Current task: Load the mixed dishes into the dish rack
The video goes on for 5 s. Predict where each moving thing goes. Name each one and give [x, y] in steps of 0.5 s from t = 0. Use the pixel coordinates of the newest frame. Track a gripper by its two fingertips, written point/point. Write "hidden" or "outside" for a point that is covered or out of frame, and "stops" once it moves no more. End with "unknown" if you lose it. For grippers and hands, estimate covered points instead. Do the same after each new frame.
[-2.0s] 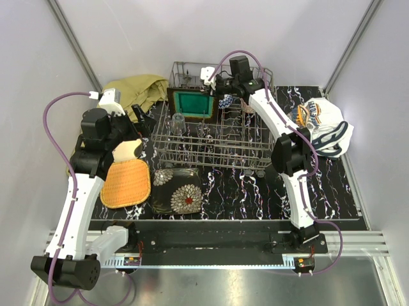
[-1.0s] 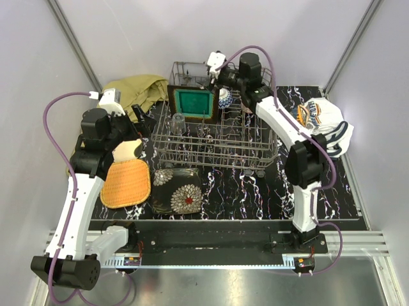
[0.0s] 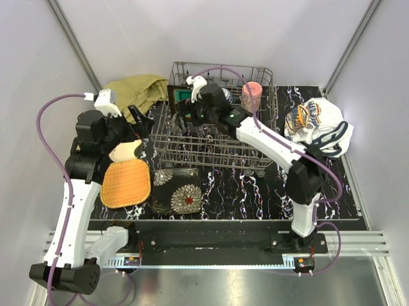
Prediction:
clear drinking glass: [178, 124] [178, 124] [178, 124] [178, 124] [179, 113] [208, 98] [243, 100] [240, 110] [240, 113] [241, 116] [241, 119]
robot's right gripper: [176, 122]/[194, 114] [174, 129]/[192, 123] [171, 125]/[189, 120] [174, 125]/[186, 122] [174, 123]/[186, 119] [193, 94]/[207, 89] [240, 95]/[254, 92] [240, 110]/[253, 107] [241, 117]/[253, 115] [242, 119]/[254, 117] [242, 119]/[256, 117]

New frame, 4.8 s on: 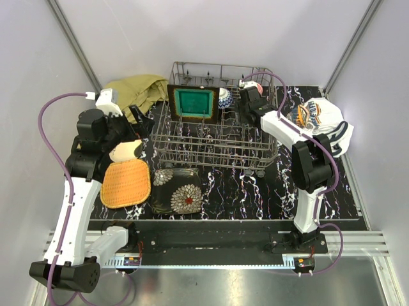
black floral square plate: [177, 191] [177, 191] [177, 191] [177, 191] [177, 191] [177, 191] [177, 191] [175, 191] [182, 195] [194, 206] [206, 214]
robot's left gripper: [132, 124]/[154, 121] [132, 125]/[154, 122] [131, 125]/[153, 122] [130, 126]/[152, 122] [129, 131]/[151, 128] [130, 133]/[151, 130] stops
robot's right gripper: [241, 119]/[255, 117] [244, 115]/[260, 113] [256, 92]/[275, 92] [225, 167]/[243, 163] [204, 198]/[221, 197] [192, 205]/[207, 208] [187, 202]/[199, 207] [190, 203]/[194, 205] [197, 206]/[197, 206] [216, 211]/[216, 211] [236, 214]/[236, 214]

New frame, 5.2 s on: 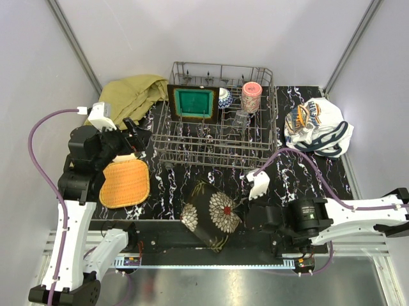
black floral square plate: [211, 215] [210, 176] [206, 115] [214, 82] [201, 81] [200, 85] [197, 93] [193, 101] [189, 108] stops
robot's left gripper: [129, 135]/[150, 131] [124, 131]/[147, 127] [125, 131]/[147, 127] [125, 128]/[147, 124] [124, 124]/[147, 120] [123, 120]/[146, 116] stops
robot's right gripper: [235, 208]/[235, 208] [241, 170]/[241, 170] [237, 109]/[237, 109] [236, 70]/[236, 70] [224, 65]/[224, 65] [221, 70]/[221, 70] [217, 76]/[217, 76] [211, 84]/[211, 84] [202, 92]/[202, 92] stops

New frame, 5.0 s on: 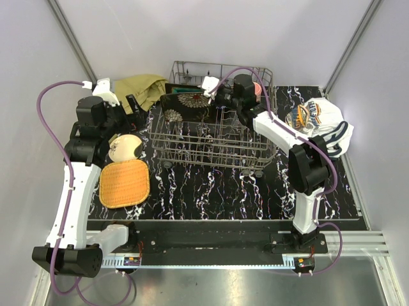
black floral square plate: [189, 108] [190, 89] [192, 90] [192, 93] [192, 97] [192, 101] [190, 106] [188, 110] [188, 117] stops
robot's right gripper: [203, 91]/[203, 91] [208, 76]/[208, 76] [211, 76]/[211, 76] [212, 76]/[212, 76] [211, 81]/[211, 81] [209, 88]/[209, 88] [207, 93]/[207, 93] [203, 97]/[203, 97] [204, 105]/[204, 105] [201, 106]/[205, 99] [205, 93]/[213, 80]

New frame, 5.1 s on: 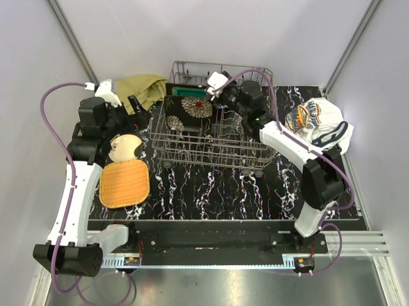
orange woven plate: [125, 184] [125, 184] [125, 184] [125, 184] [125, 184] [125, 184] [125, 184] [133, 189] [155, 193] [196, 181] [218, 128]
robot's left gripper: [128, 118]/[150, 114] [122, 118]/[145, 113] [113, 117]/[137, 111] [111, 118]/[135, 113] [111, 120]/[135, 114] [112, 119]/[136, 114] [112, 119]/[136, 114] [112, 119]/[136, 114] [113, 120]/[137, 115] stops
robot's right gripper: [205, 90]/[214, 77] [179, 113]/[186, 104] [152, 192]/[164, 183] [147, 205]/[161, 201] [143, 201]/[156, 201] [143, 187]/[153, 191] [143, 191]/[146, 191] [157, 195]/[158, 195] [170, 197]/[171, 197] [210, 173]/[212, 172] [234, 122]/[236, 121]

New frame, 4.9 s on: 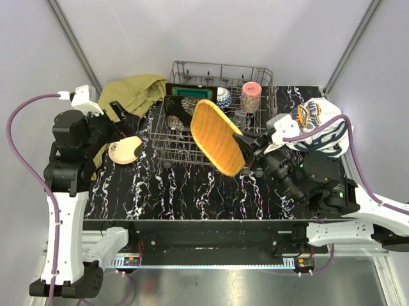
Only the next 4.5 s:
orange woven plate: [219, 137] [217, 79] [212, 87] [199, 102] [194, 106] [188, 102] [186, 111] [186, 119] [187, 123] [188, 125]
robot's left gripper: [114, 122]/[138, 116] [120, 123]/[142, 117] [121, 120]/[143, 114] [123, 119]/[145, 113] stops
robot's right gripper: [234, 132]/[236, 131] [228, 70]/[230, 69] [220, 72]/[221, 70] [201, 84]/[201, 82] [201, 92]/[201, 91] [196, 86]/[197, 84] [194, 94]/[194, 93] [192, 103]/[193, 102] [193, 109]/[194, 108] [196, 112]/[196, 111]

